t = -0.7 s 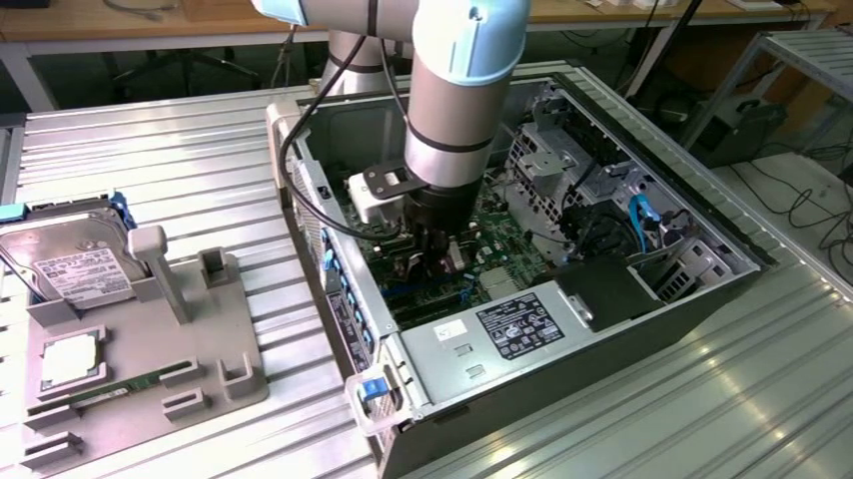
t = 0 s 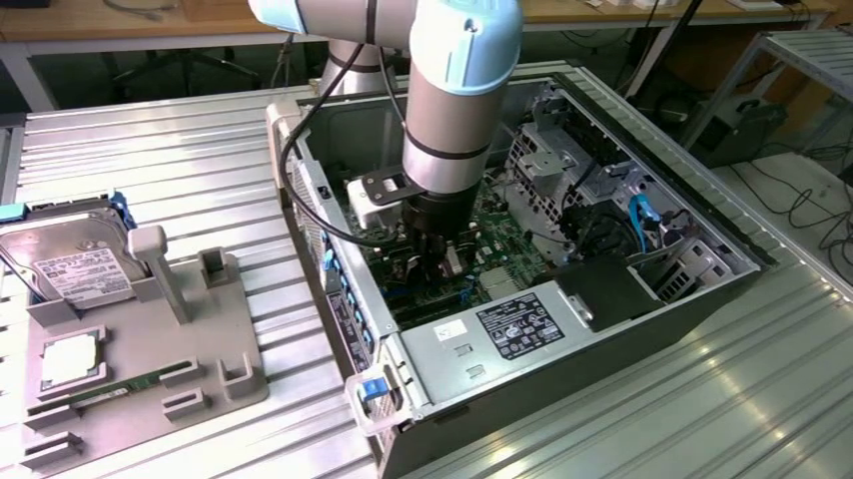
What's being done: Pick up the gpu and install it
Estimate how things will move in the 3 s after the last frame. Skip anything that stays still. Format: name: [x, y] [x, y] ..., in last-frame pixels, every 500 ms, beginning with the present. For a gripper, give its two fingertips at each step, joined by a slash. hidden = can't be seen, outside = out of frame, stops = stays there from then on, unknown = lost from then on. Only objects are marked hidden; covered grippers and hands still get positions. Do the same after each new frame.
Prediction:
gripper: [421, 273]/[427, 285] [421, 273]/[428, 285] [423, 258]/[432, 275] [426, 246]/[436, 263] [429, 236]/[438, 253] [433, 243]/[435, 247] [434, 244]/[434, 245]

